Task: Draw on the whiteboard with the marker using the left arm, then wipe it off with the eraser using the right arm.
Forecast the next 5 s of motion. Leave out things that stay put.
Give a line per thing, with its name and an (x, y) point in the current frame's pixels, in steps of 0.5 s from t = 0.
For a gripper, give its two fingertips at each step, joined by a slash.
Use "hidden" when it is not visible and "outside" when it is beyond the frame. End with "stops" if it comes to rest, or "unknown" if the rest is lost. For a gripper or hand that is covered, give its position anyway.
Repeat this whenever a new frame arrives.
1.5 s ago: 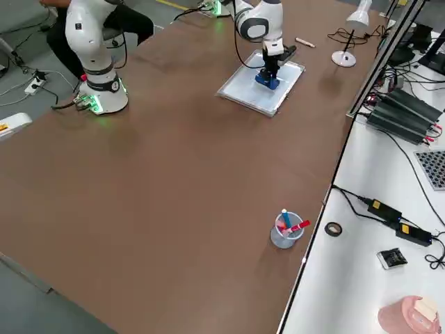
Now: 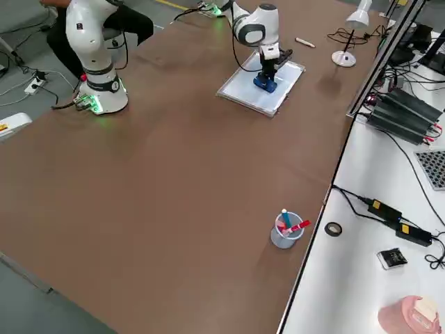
blue eraser: (265, 84) (266, 79) (271, 77) (273, 74) (272, 70) (271, 66) (275, 64) (273, 68) (259, 79) (242, 104) (226, 128)
robot's right gripper: (266, 88)/(272, 82) (267, 83)/(273, 77) (271, 81)/(277, 76) (275, 77)/(281, 72) (274, 72)/(280, 66) (272, 68)/(278, 62) (276, 68)/(282, 63) (278, 69)/(283, 64) (263, 84)/(267, 78) (245, 105)/(248, 99) (229, 133)/(234, 125)

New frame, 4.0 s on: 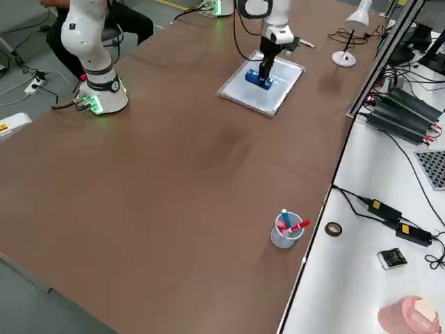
blue eraser: (259, 79) (242, 104) (226, 128) (218, 144) (213, 157) (213, 161) (213, 165) stops
robot's right gripper: (263, 84)/(267, 78) (245, 105)/(248, 99) (229, 133)/(234, 125) (215, 154)/(222, 146) (215, 163)/(222, 155) (215, 165)/(222, 157) (214, 165)/(223, 156) (213, 166)/(224, 155) (216, 161)/(229, 149) (244, 124)/(258, 114) (259, 96)/(271, 86)

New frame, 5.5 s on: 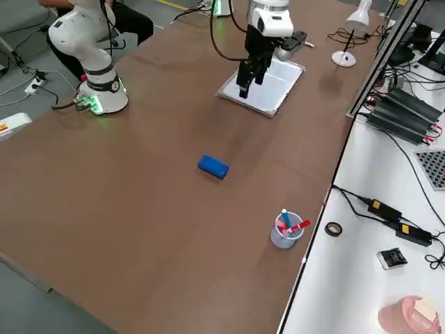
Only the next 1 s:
robot's right gripper: (244, 96)/(258, 83) (239, 63)/(258, 50) (237, 45)/(257, 33)

